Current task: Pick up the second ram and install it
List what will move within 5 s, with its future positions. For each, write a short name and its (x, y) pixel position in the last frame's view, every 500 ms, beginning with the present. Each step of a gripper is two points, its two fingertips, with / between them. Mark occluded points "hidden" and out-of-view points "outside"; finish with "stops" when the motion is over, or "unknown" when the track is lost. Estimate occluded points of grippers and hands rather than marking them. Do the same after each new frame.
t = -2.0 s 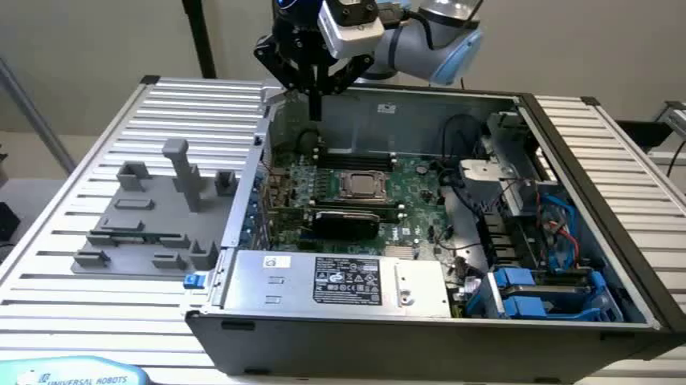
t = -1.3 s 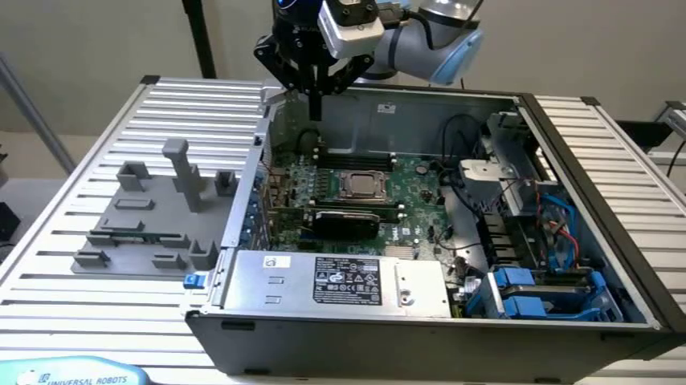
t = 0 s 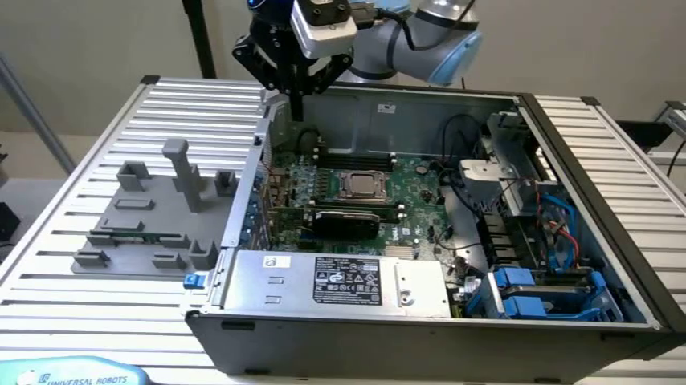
gripper: (300, 117)/(299, 117) (281, 118)/(281, 118) (262, 118)/(262, 118) (243, 119)/(243, 119) (224, 121)/(224, 121) (205, 123)/(205, 123) (186, 126)/(186, 126) (168, 129)/(167, 129) (149, 133)/(149, 133) (131, 138)/(131, 138) (116, 144)/(115, 144)

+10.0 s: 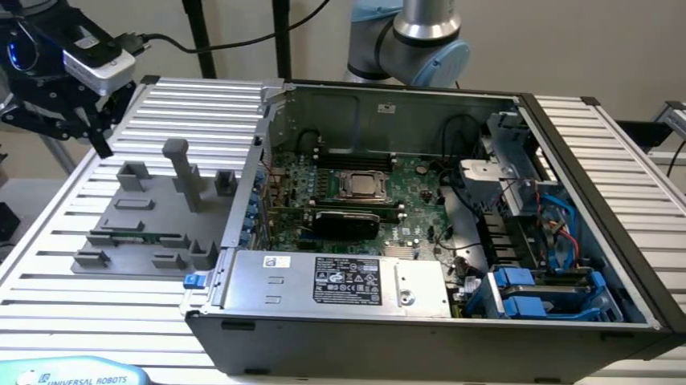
gripper: (107, 153)/(107, 153) (107, 154)/(107, 155) (107, 156)/(107, 156) (107, 157)/(107, 157) (107, 158)/(107, 159) (107, 160)/(107, 160) (107, 161)/(107, 162) (107, 163)/(107, 163) (108, 164)/(107, 165) (111, 168)/(111, 168) (113, 171)/(113, 172)

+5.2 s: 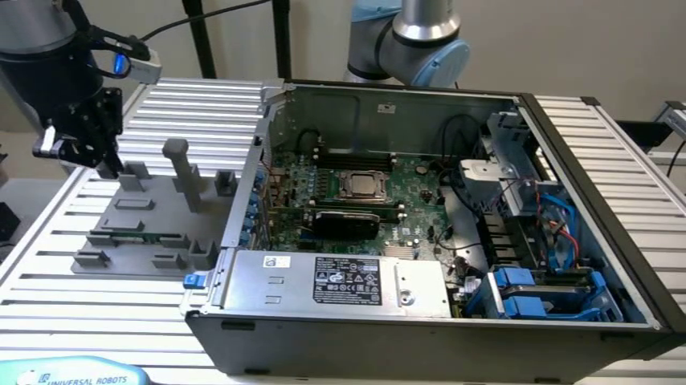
gripper: (115, 172)/(113, 174) (120, 172)/(112, 183) (122, 177)/(115, 188) (124, 182)/(118, 193) (126, 188)/(120, 200) (127, 194)/(121, 206) (129, 200)/(123, 211) (132, 204)/(125, 216) (134, 209)/(128, 220) (137, 213)/(131, 225) (139, 218)/(133, 229)

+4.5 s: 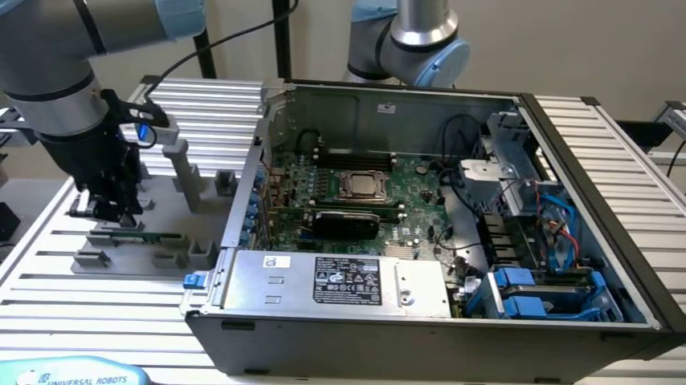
gripper: (137, 213)/(131, 225) (139, 218)/(133, 229) (141, 223)/(135, 234) (143, 227)/(137, 239) (146, 229)/(141, 241) stops

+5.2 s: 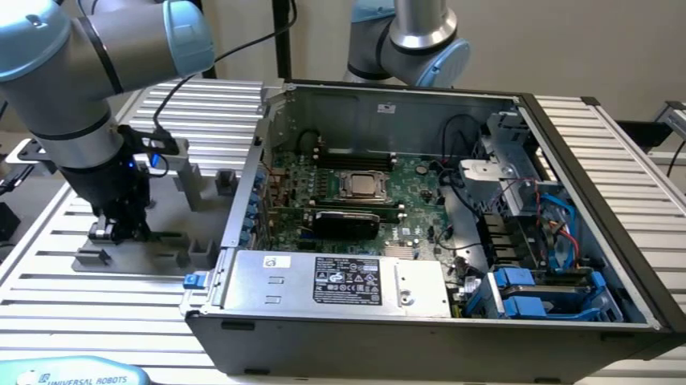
green RAM stick: (136, 235) (136, 235) (136, 235) (136, 235) (135, 234) (131, 227) (128, 219) (124, 211) (118, 200) (112, 189) (108, 182)
gripper: (145, 234)/(143, 239) (145, 235)/(144, 238) (145, 235)/(144, 238) (145, 235)/(144, 238) (144, 234)/(143, 236) (141, 229)/(140, 232) (136, 221)/(135, 223) (130, 211)/(129, 213) (123, 200)/(122, 202) (117, 189)/(116, 191) (113, 177)/(112, 179)

